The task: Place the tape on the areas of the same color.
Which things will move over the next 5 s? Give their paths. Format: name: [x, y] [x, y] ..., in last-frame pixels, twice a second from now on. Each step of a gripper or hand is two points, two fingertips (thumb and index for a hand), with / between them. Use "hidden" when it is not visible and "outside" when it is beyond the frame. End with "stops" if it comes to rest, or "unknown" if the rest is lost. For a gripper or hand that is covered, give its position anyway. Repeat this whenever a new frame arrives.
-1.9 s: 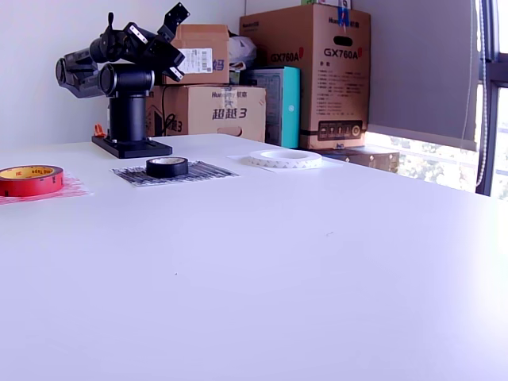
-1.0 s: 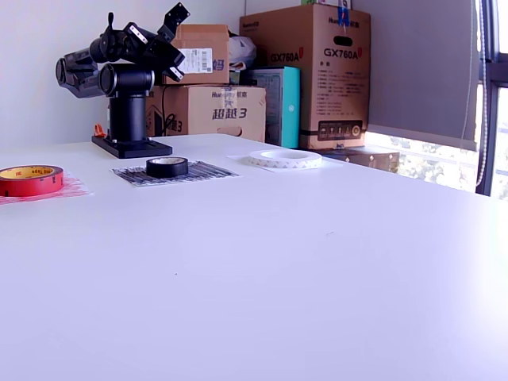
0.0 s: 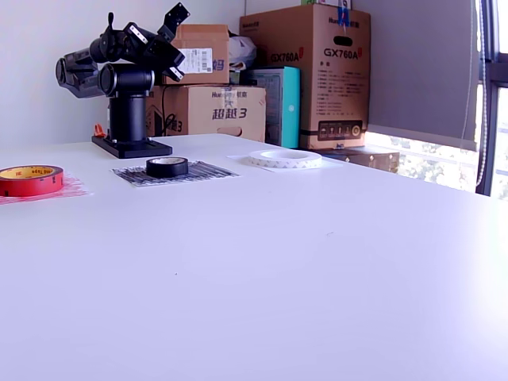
red tape roll: [29, 181] [29, 181] [29, 181] [29, 181] [29, 181] [29, 181] [29, 181] [29, 181] [29, 181] [29, 181] [33, 170]

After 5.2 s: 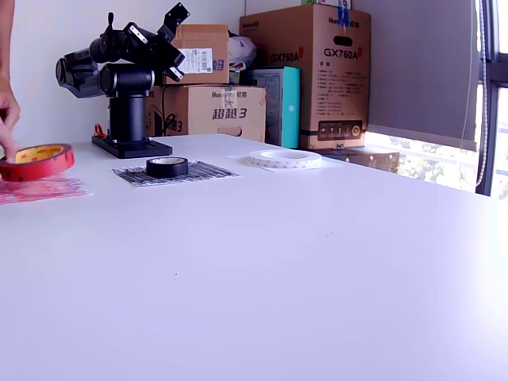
red tape roll: [37, 162] [184, 201] stops
black tape roll: [167, 167] [167, 167] [71, 202] [51, 205] stops
white tape roll: [285, 159] [285, 159] [285, 159] [285, 159] [330, 184] stops
black robot gripper: [179, 54]/[183, 58] [179, 54]/[183, 58] [179, 54]/[183, 58] [179, 54]/[183, 58] [179, 54]/[183, 58] [179, 54]/[183, 58] [179, 54]/[183, 58] [179, 54]/[183, 58] [179, 53]/[183, 57] [180, 43]/[184, 47] [185, 10]/[190, 13]
hand on the left: [0, 167]/[11, 160] [24, 156]/[40, 144] outside [237, 150]/[271, 144] [260, 167]/[310, 156] outside outside outside outside outside outside
hand on the right: outside [161, 153]/[133, 160] [69, 175]/[48, 179] outside outside outside outside outside outside outside outside

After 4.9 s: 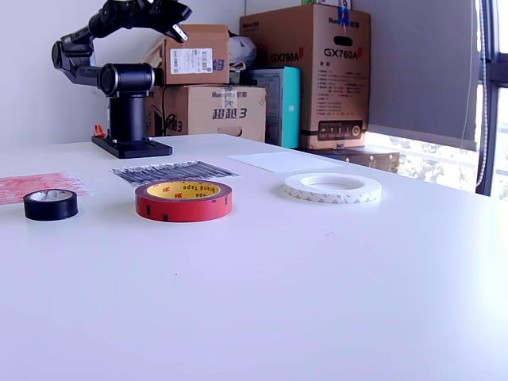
white tape roll: [333, 187] [333, 187] [333, 187] [333, 187] [333, 187] [333, 187] [333, 187] [333, 187] [331, 187] [328, 186] [324, 181]
black robot gripper: [185, 10]/[190, 13] outside outside [281, 11]/[291, 12] [278, 71]/[293, 71] [271, 132]/[299, 129] [294, 160]/[318, 156] [288, 180]/[313, 176] [285, 189]/[308, 185] [285, 191]/[305, 187] [285, 188]/[302, 184]

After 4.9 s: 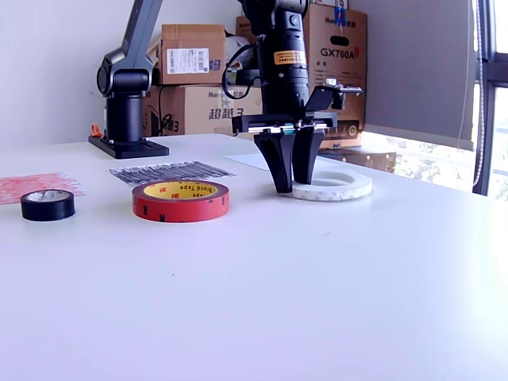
white tape roll: [326, 185] [316, 165] [305, 145] [290, 149] [279, 155] [276, 157] stops
black robot gripper: [284, 192]/[302, 188] [289, 172]/[302, 168] [294, 151]/[302, 147] [279, 155]/[288, 151] [266, 160]/[277, 157] [266, 161]/[276, 157] [264, 142]/[276, 141] [225, 90]/[246, 93] [145, 58]/[178, 63] [105, 62]/[142, 66] [106, 116]/[143, 117]

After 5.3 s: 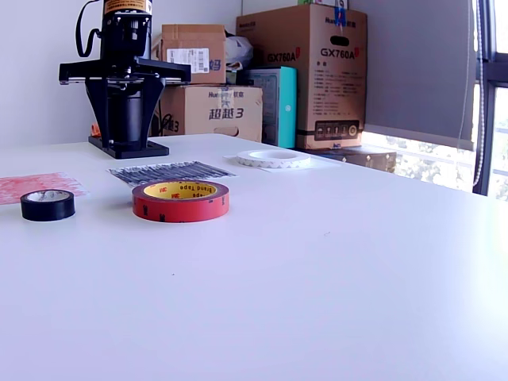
red tape roll: [181, 201] [181, 201] [181, 201] [177, 196] [175, 184] [164, 147] [94, 113] [49, 128] [15, 143] [20, 157] [25, 171]
black robot gripper: [106, 148]/[143, 148] [118, 170]/[157, 169] [122, 191]/[160, 190] [123, 195]/[151, 194] [124, 189]/[142, 188] [115, 152]/[132, 152] [51, 119]/[65, 120] [22, 130]/[29, 131] [0, 142]/[0, 143] [0, 155]/[0, 157] [0, 168]/[1, 170]

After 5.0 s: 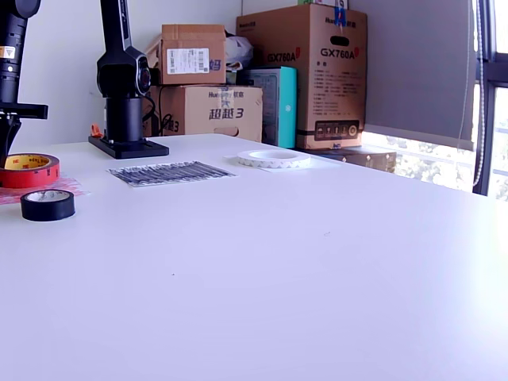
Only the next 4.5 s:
red tape roll: [25, 171] [25, 174] [25, 178] stops
black tape roll: [48, 205] [48, 205] [48, 205] [48, 205] [48, 205] [48, 205] [48, 205] [48, 205] [40, 203] [18, 204]
black robot gripper: [0, 168]/[1, 170] [0, 168]/[3, 170] [0, 168]/[5, 170] [0, 167]/[6, 170] [0, 110]/[8, 115] [0, 123]/[38, 125] [0, 181]/[35, 183] [1, 188]/[37, 191] [2, 196]/[27, 199] [2, 186]/[10, 188]

